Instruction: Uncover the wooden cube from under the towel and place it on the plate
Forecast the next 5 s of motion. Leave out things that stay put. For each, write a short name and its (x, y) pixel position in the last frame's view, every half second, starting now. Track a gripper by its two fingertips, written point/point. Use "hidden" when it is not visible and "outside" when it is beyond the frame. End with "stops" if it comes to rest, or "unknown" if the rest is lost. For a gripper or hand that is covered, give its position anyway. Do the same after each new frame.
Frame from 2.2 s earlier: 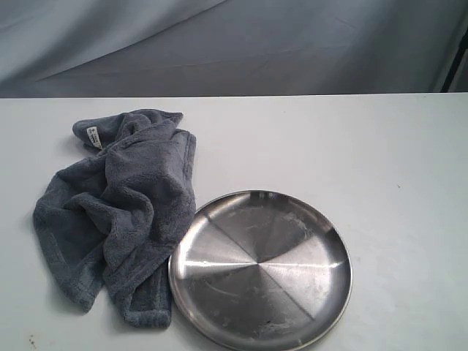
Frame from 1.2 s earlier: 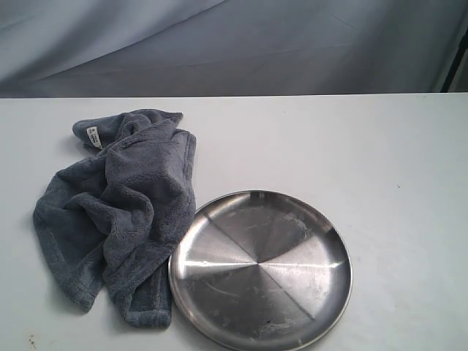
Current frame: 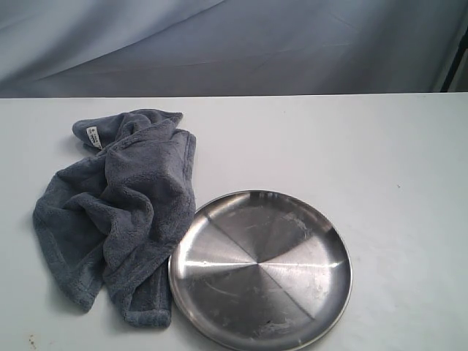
robot's left gripper: outside outside outside (79, 223)/(79, 223) (169, 187)/(169, 188) (200, 144)/(200, 144) (124, 124)/(124, 124) (68, 139)/(69, 139) (63, 193)/(63, 193) (176, 197)/(176, 198) (118, 145)/(118, 145)

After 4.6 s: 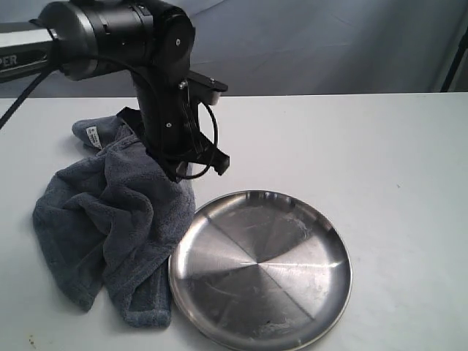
grey towel: (120, 212) (120, 212) (120, 212) (120, 212) (120, 212) (120, 212) (120, 212) (117, 209) (113, 204) (107, 202) (94, 199)
robot's left gripper: (180, 180)/(180, 181) (102, 144)/(102, 144) (75, 187)/(76, 187) (154, 257)/(155, 257) (137, 265)/(168, 290) (138, 271)/(165, 300) (150, 282)/(154, 286) (153, 274)/(154, 274) (139, 218)/(140, 219) (113, 161)/(114, 162) (51, 144)/(53, 144)

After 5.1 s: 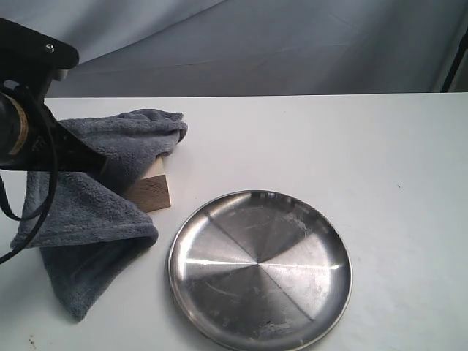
grey towel: (91, 199) (69, 195) (57, 198) (48, 203) (48, 206) (48, 206) (48, 205) (48, 203) (47, 202) stops
wooden cube: (142, 182) (137, 181) (129, 180) (120, 179) stops
robot's left gripper: (44, 142)/(45, 142) outside outside outside outside outside/(16, 173) (26, 98)/(63, 102) (63, 139)/(92, 147) (71, 129)/(73, 130) (6, 156)/(30, 163) outside/(35, 130)

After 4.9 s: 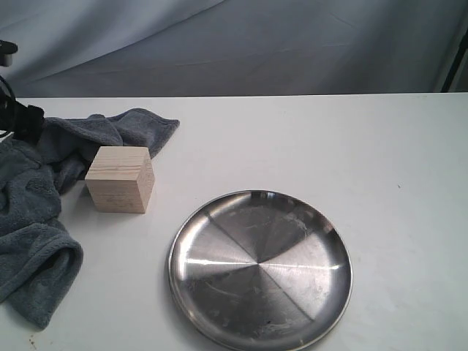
wooden cube: (120, 179) (120, 179) (120, 179) (120, 179) (120, 179) (120, 179) (120, 179) (121, 179) (126, 179) (131, 179) (128, 166)
robot's left gripper: outside/(37, 140) (19, 112)/(33, 111) (80, 123)/(84, 123) (91, 110)/(156, 120) (98, 138)/(160, 145) (94, 159)/(155, 167) (99, 181)/(157, 188) (100, 192)/(158, 199) (107, 190)/(159, 195) (113, 186)/(163, 191) (110, 174)/(160, 183)

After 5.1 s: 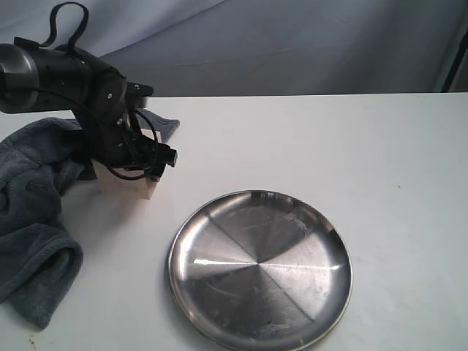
wooden cube: (128, 163) (173, 161) (233, 190) (294, 211) (277, 247) (275, 251) (269, 255) stops
robot's left gripper: (110, 168)/(160, 177) (155, 161)/(204, 178) (213, 187)/(261, 214) (271, 204)/(325, 239) (258, 239)/(308, 275) (258, 242)/(307, 278) (253, 250)/(300, 288) (254, 239)/(307, 281) (260, 201)/(318, 243) (285, 198)/(289, 200) (182, 190)/(182, 190)

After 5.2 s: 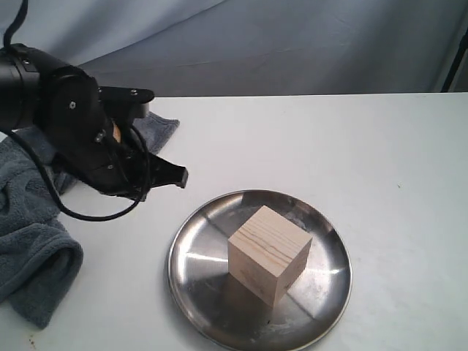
robot's left gripper: (148, 197)/(148, 197) (60, 213)/(61, 213) (11, 223)/(11, 223) outside outside outside outside stops

